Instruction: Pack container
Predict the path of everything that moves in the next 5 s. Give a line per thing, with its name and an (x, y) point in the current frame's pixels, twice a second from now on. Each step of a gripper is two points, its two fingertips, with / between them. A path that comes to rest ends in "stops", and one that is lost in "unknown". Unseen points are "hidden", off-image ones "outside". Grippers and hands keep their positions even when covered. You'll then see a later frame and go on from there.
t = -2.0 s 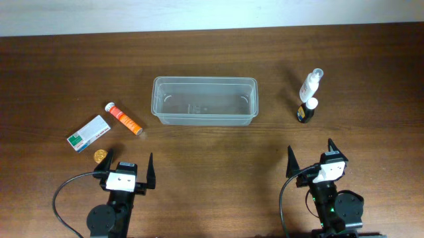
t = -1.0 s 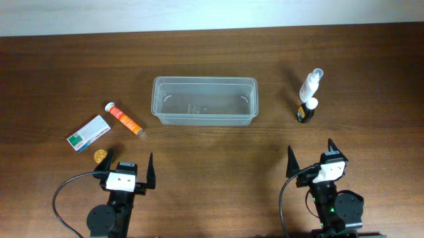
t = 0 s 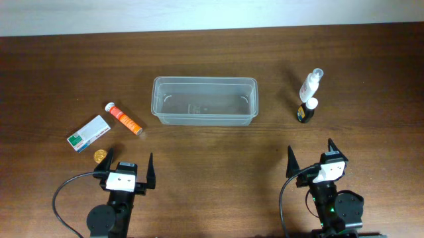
robot's right gripper: (290, 147)/(324, 141) (290, 147)/(324, 141) (290, 147)/(324, 141) (290, 147)/(324, 141) (292, 146)/(326, 141) (293, 144)/(327, 139) (302, 95)/(341, 91) (293, 69)/(327, 65) (303, 75)/(334, 79) (301, 75)/(328, 79) (301, 81)/(321, 83)

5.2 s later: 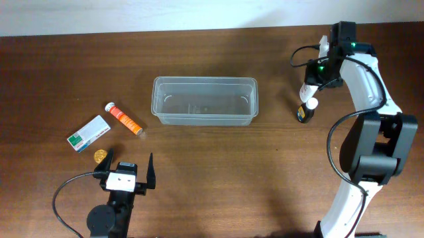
white spray bottle: (311, 85) (302, 74) (293, 63) (260, 64) (247, 82) (240, 94) (240, 96) (241, 98) (243, 99) stops
robot's right gripper: (306, 80)/(316, 81) (308, 80)/(314, 80) (310, 51)/(315, 52) (257, 55)/(262, 55) (234, 75)/(240, 73) (234, 86)/(239, 86) (235, 86)/(241, 86) (235, 90)/(240, 90) (238, 89)/(244, 89) (234, 89)/(250, 89) (241, 67)/(265, 67)

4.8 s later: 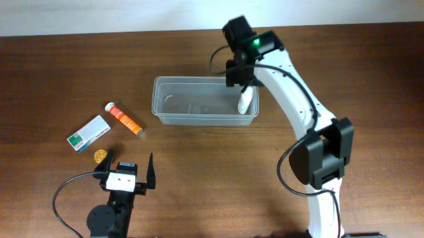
dark bottle with white cap: hidden (307, 111) (307, 111) (307, 111) (306, 110) (310, 96) (268, 70) (229, 99) hidden hidden hidden
robot's right gripper: (233, 77)/(253, 77) (284, 69)/(311, 71) (298, 96)/(322, 100) (296, 113)/(310, 115) (299, 113)/(306, 114) (303, 96)/(311, 97) (257, 72)/(264, 70) (227, 103)/(235, 99) (229, 112)/(237, 110) (229, 114)/(237, 112) (230, 115)/(238, 114)

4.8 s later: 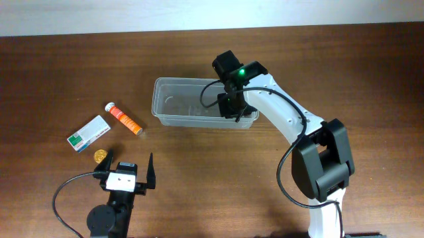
white spray bottle: hidden hidden hidden hidden hidden (249, 106) (249, 106) (250, 106) (251, 105) (254, 104) (258, 103)
dark bottle with white cap: hidden hidden hidden hidden hidden (236, 114) (236, 113) (237, 112) (238, 111) (241, 110) (244, 109)
clear plastic container: (205, 103) (205, 106) (205, 106) (206, 108) (207, 109) (207, 109) (207, 109) (207, 109) (208, 109) (212, 108) (216, 107)
robot's right gripper: (229, 113)/(237, 112) (230, 117)/(239, 115) (227, 117)/(241, 115) (229, 118)/(242, 116) (226, 119)/(241, 117) (224, 120)/(236, 118) (221, 119)/(233, 117) (220, 119)/(232, 117) (218, 110)/(229, 105) (222, 102)/(232, 95) (230, 102)/(240, 94)

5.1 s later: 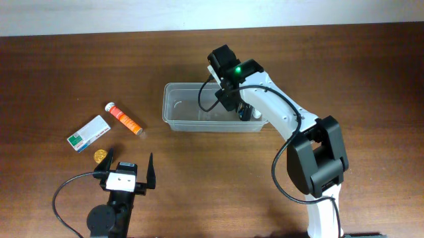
robot's left gripper: (113, 149)/(150, 154) (113, 149)/(150, 154) (113, 149)/(150, 154) (113, 149)/(150, 154) (112, 150)/(149, 154) (112, 147)/(149, 151) (91, 129)/(132, 129) (103, 102)/(139, 106) (65, 112)/(99, 107) (73, 115)/(103, 121) (83, 130)/(110, 137)
robot's right gripper: (230, 100)/(240, 92) (233, 91)/(243, 82) (232, 90)/(248, 80) (263, 47)/(302, 39) (288, 39)/(329, 37) (312, 34)/(352, 38) stops

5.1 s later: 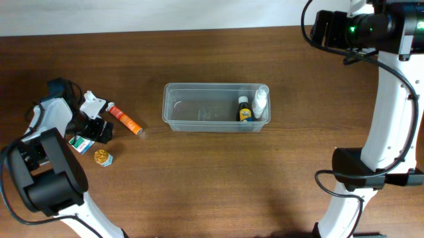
white and green medicine box: (89, 134) (94, 136) (87, 122) (76, 71) (166, 61) (197, 72) (211, 85) (216, 96) (218, 100) stops
robot's left gripper: (84, 132)/(111, 139) (91, 137)/(105, 140) (85, 126)/(98, 127) (74, 72)/(88, 72) (161, 48)/(172, 58) (200, 69)/(204, 81) (213, 79)/(215, 92) (215, 83)/(217, 103) (212, 70)/(217, 91) (141, 67)/(164, 80) (106, 91)/(136, 90)

